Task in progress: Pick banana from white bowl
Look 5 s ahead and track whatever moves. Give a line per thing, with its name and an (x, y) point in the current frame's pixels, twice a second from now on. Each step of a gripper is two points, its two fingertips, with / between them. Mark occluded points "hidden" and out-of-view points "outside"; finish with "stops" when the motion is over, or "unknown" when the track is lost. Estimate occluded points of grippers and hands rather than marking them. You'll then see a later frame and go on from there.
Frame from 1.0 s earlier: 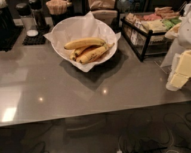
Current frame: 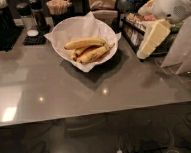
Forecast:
robot gripper: (141, 57)/(139, 13) (120, 44)/(119, 4) (110, 42)/(112, 4) (101, 43)/(103, 9) (97, 42)/(99, 15) (89, 42)/(90, 19) (81, 45)/(80, 20) (77, 49)/(77, 24) (78, 54)/(79, 30) (80, 55)/(80, 35) (81, 54)/(81, 38)

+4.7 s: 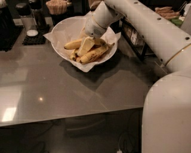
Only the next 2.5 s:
yellow banana: (85, 43) (85, 43) (87, 43) (89, 38) (99, 36) (108, 35)
robot gripper: (80, 55)/(80, 37) (81, 53)/(82, 38) (84, 48)/(84, 36) (85, 43)/(86, 31) (94, 41)/(94, 27) (103, 39)/(102, 25)

